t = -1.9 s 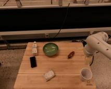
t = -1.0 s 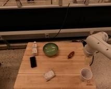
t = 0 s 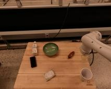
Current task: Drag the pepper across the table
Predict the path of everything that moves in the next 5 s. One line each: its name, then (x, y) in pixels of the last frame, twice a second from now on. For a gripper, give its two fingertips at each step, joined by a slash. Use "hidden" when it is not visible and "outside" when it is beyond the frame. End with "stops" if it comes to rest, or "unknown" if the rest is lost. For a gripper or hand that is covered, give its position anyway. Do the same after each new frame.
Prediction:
robot's right gripper: (82, 62)/(79, 50) (80, 61)/(76, 50) (78, 60)/(74, 49) (77, 60)/(72, 49) (76, 59)/(71, 49) (76, 58)/(70, 49) (76, 58)/(70, 50) (76, 58)/(69, 50) (76, 58)/(69, 50) (76, 58)/(68, 51) (75, 58)/(68, 51)

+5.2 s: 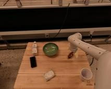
robot's right gripper: (75, 58)/(68, 52) (75, 59)/(68, 52) (75, 59)/(67, 52) (75, 59)/(67, 52) (76, 59)/(67, 53) (76, 59)/(67, 53) (75, 58)/(68, 53) (73, 57)/(70, 55) (71, 55)/(70, 55) (71, 55)/(70, 54) (71, 54)/(70, 54)

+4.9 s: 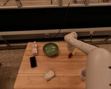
dark red pepper: (71, 55) (71, 54) (71, 54) (71, 55) (71, 55) (71, 55) (71, 55) (70, 56) (70, 56) (69, 56) (69, 56)
robot's right gripper: (71, 54)/(70, 54) (71, 54)/(70, 54) (71, 54)/(70, 53) (71, 54)/(70, 54) (71, 54)/(70, 54) (71, 54)/(70, 54) (70, 55)/(70, 54) (70, 55)/(69, 54) (70, 55)/(69, 54) (69, 55)/(68, 54) (69, 55)/(67, 55)

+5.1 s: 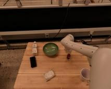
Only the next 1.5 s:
dark red pepper: (69, 56) (68, 56) (67, 57) (67, 58)
robot's right gripper: (69, 55)/(67, 55) (68, 55)/(67, 55) (67, 56)/(66, 55) (66, 57)/(66, 57)

